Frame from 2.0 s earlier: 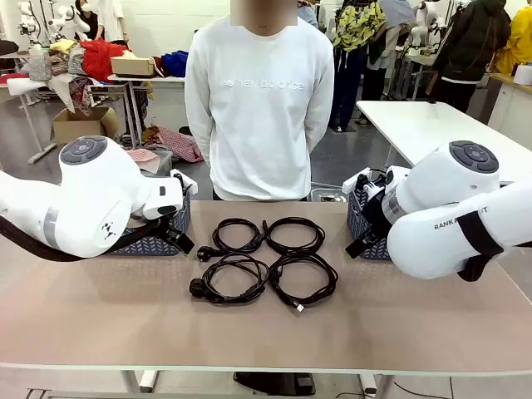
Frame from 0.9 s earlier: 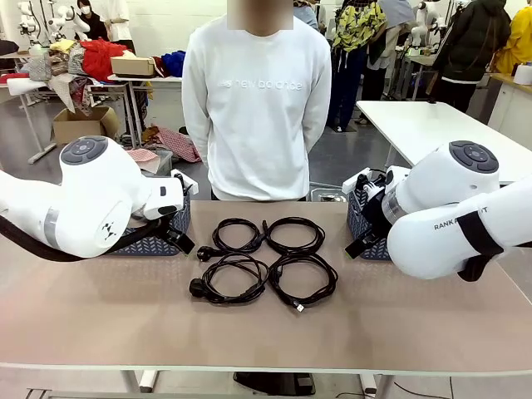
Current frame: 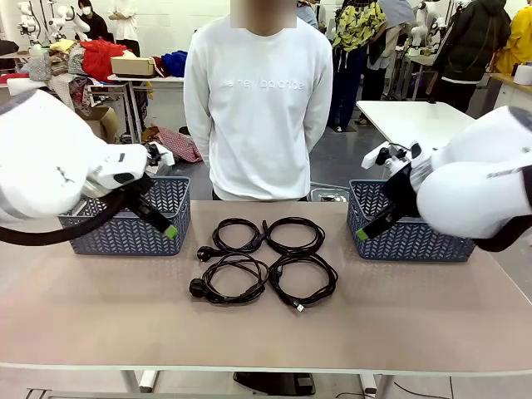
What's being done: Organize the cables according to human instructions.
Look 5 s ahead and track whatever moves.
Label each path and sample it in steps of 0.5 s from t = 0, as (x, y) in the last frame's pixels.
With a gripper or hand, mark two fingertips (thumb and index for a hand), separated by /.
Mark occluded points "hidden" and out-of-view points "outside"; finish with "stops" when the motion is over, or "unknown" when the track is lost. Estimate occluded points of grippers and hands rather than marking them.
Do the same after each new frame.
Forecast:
hand on the left: outside outside outside outside (229, 208)/(224, 216) (203, 196)/(196, 210) (177, 184)/(168, 204) (161, 177)/(151, 200) (160, 177)/(151, 200) (159, 177)/(151, 200) outside
robot's left gripper: (172, 234)/(152, 216) (152, 218)/(139, 201) (139, 207)/(131, 192) (138, 206)/(129, 192) (138, 206)/(129, 192) (137, 206)/(129, 192) (137, 206)/(129, 192) (137, 206)/(129, 192) (147, 210)/(140, 195) (185, 244)/(185, 222) (210, 271)/(212, 245)
robot's right gripper: (382, 216)/(361, 235) (401, 203)/(385, 221) (410, 202)/(400, 219) (412, 204)/(402, 220) stops

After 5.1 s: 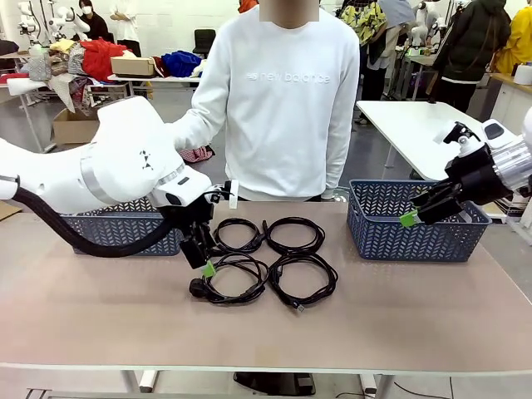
coiled black power cable: (231, 279) (231, 279) (231, 279) (231, 279) (231, 279) (231, 279) (231, 279) (231, 279) (231, 279) (230, 270) (222, 225)
robot's left gripper: (212, 273)/(214, 246) (211, 274)/(213, 247) (212, 277)/(215, 250) (218, 299)/(225, 271) (221, 311)/(229, 281) (223, 314)/(231, 285) (228, 314)/(234, 292) (231, 309)/(234, 299) (233, 303)/(233, 302) (230, 298)/(232, 293) (228, 245)/(229, 240)

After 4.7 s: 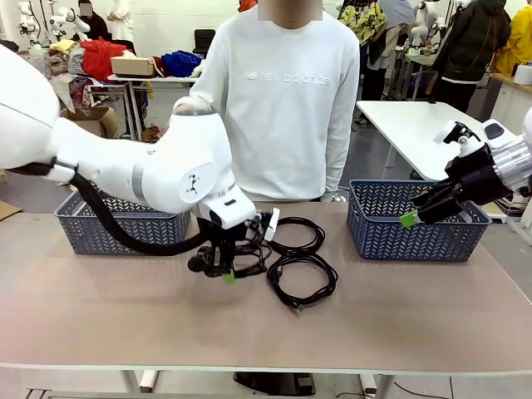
coiled black power cable: (230, 255) (216, 205) (187, 194) (158, 184) (141, 181) (140, 190) (139, 207) (138, 222) stops
robot's left gripper: (231, 281)/(233, 276) (216, 224)/(217, 220) (179, 193)/(179, 188) (153, 187)/(153, 183) (146, 195)/(146, 191) (146, 203)/(145, 199) (147, 207)/(147, 203) (148, 209)/(146, 193) (150, 210)/(147, 187) stops

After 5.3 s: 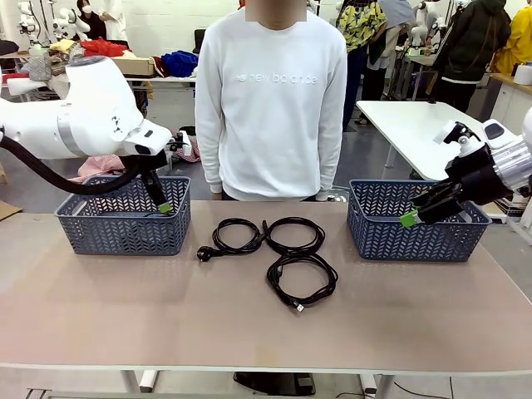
hand on the right: outside outside outside outside (321, 199)/(327, 206) (353, 170)/(368, 182) (368, 162)/(387, 178) (372, 164)/(394, 181) (376, 165)/(398, 182) (380, 166)/(402, 183) outside
robot's left gripper: (162, 210)/(156, 188) (193, 222)/(185, 198) (207, 249)/(198, 223) (212, 258)/(204, 230) stops
robot's right gripper: (414, 205)/(403, 221) (414, 205)/(403, 221) (414, 205)/(403, 221) (414, 205)/(403, 221) (414, 205)/(403, 221) (414, 205)/(403, 221) (414, 205)/(403, 221) (414, 205)/(403, 221) (399, 215)/(386, 232) (365, 228)/(349, 250) (340, 243)/(323, 265)

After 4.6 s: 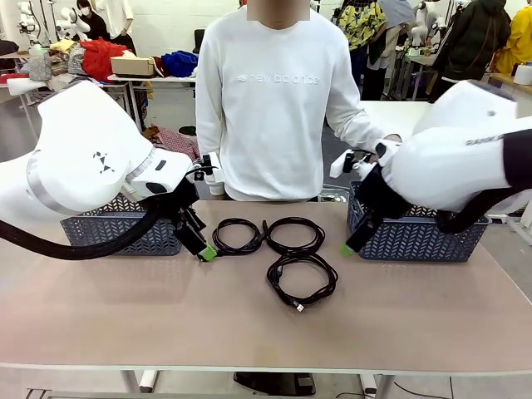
robot's right gripper: (359, 232)/(343, 254) (339, 243)/(322, 265) (338, 243)/(321, 265) (335, 251)/(313, 270) (316, 268)/(286, 282) (303, 276)/(273, 289) (303, 276)/(273, 289) (302, 282)/(271, 294) (297, 286)/(266, 299) (294, 283)/(263, 296) (294, 282)/(262, 295)

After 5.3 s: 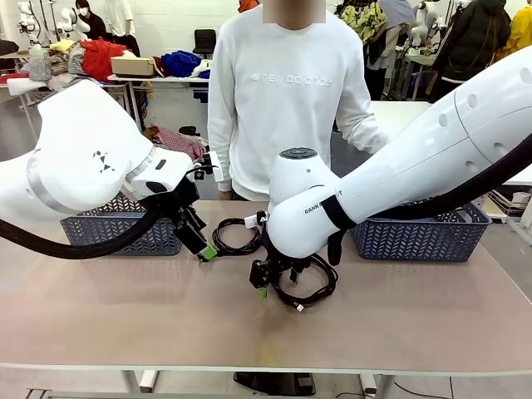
coiled black USB cable: (302, 280) (303, 280) (304, 278) (310, 288) (315, 275) (326, 250) (354, 210) (384, 181) (406, 182) stops
robot's right gripper: (291, 286)/(265, 296) (283, 288)/(271, 292) (280, 288)/(276, 289) (285, 300)/(281, 301) (297, 295)/(293, 298) (316, 271)/(314, 274) (349, 222)/(347, 225) (378, 198)/(377, 201) (403, 195)/(402, 198) stops

